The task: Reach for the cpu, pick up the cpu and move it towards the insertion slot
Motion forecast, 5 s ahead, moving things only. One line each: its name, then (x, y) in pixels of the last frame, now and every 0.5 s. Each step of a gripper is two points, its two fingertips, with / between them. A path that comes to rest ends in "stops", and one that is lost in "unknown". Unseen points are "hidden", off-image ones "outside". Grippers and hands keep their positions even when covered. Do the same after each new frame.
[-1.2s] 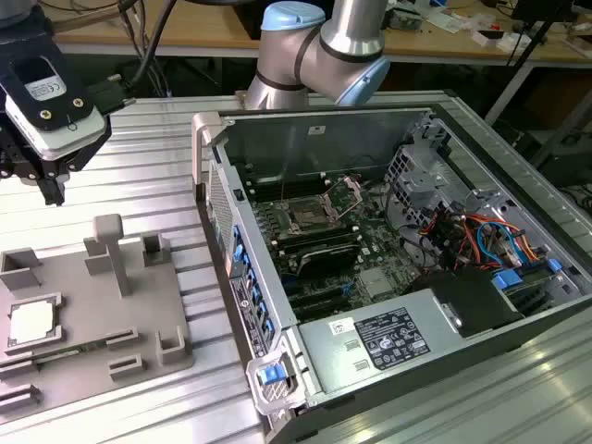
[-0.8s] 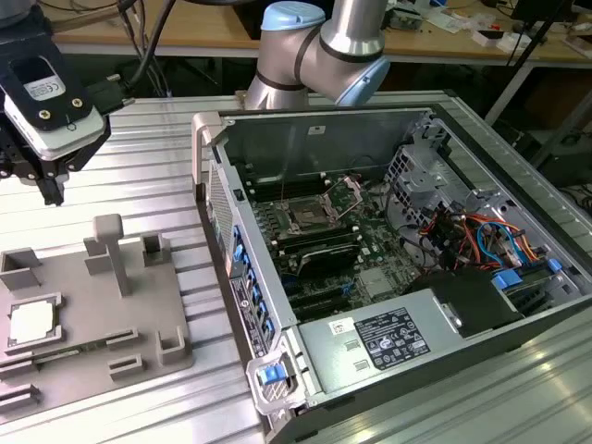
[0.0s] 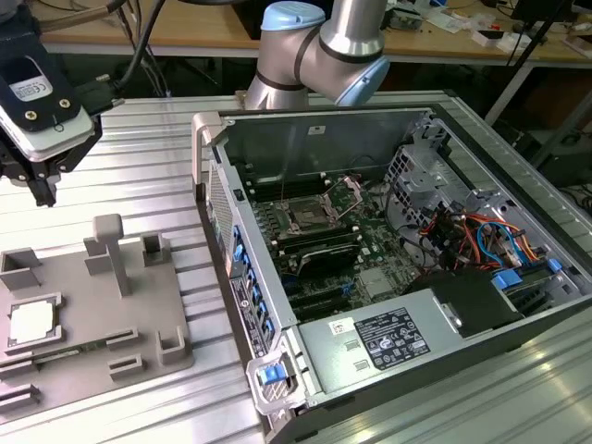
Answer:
gripper: (47, 203)/(46, 203) (43, 204)/(42, 204) (36, 205)/(35, 205) (27, 206)/(26, 206) (0, 210)/outside outside (12, 227)/outside (13, 239)/outside (13, 248)/outside stops

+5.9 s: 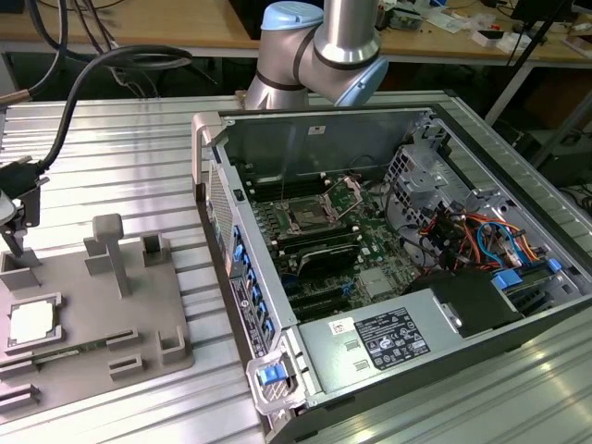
gripper: (17, 254)/outside (19, 258)/outside (22, 263)/outside (24, 266)/outside (24, 266)/outside (26, 268)/outside (29, 275)/outside (33, 282)/outside (37, 287)/outside (39, 290)/outside (44, 289)/outside

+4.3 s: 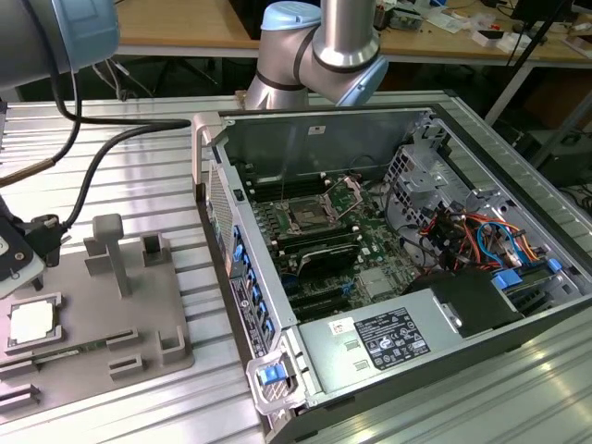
gripper: (38, 288)/outside (41, 291)/outside (44, 289)/outside (44, 289)/outside (44, 289)/outside (45, 291)/outside (48, 298)/outside (50, 307)/outside (53, 314)/outside (56, 318)/outside (57, 319)/(1, 335)

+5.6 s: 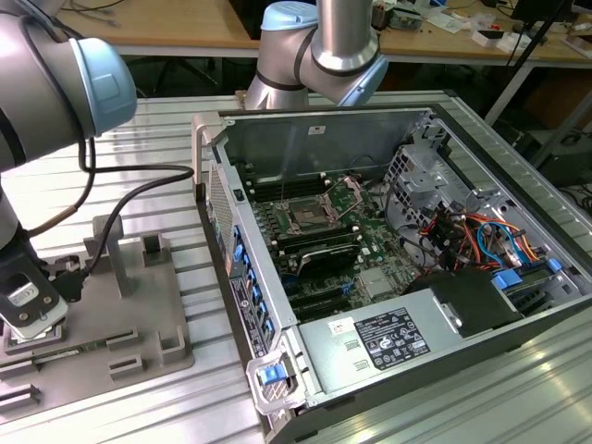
square silver CPU: (31, 321) (31, 321) (31, 321) (31, 321) (31, 321) (31, 318) (29, 315) (28, 311) stops

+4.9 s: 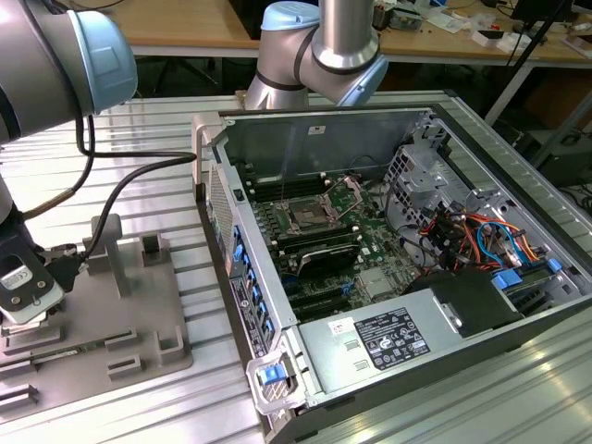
square silver CPU: (26, 309) (24, 306) (23, 304) (21, 301) (20, 300) (20, 299) (19, 297) (18, 295) (17, 294) stops
gripper: (52, 313)/(7, 323) (52, 312)/(6, 323) (49, 309)/(3, 320) (47, 306)/(0, 316) (46, 304)/outside (46, 304)/outside (45, 303)/outside (44, 301)/outside stops

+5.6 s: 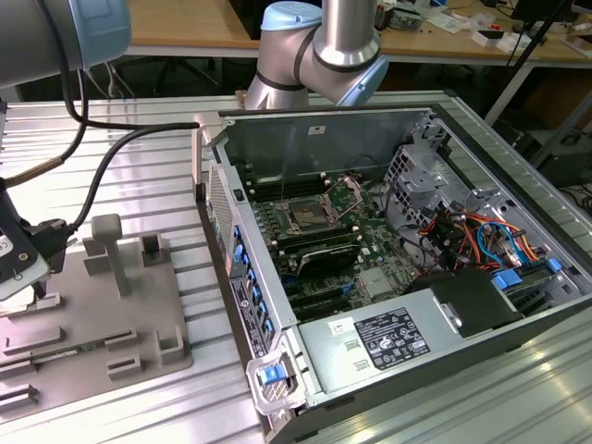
square silver CPU: (14, 290) (12, 287) (11, 285) (9, 282) (6, 279) (5, 276) (4, 274) stops
gripper: (40, 296)/outside (39, 295)/outside (38, 293)/outside (36, 291)/outside (34, 288)/outside (33, 285)/outside (31, 282)/outside stops

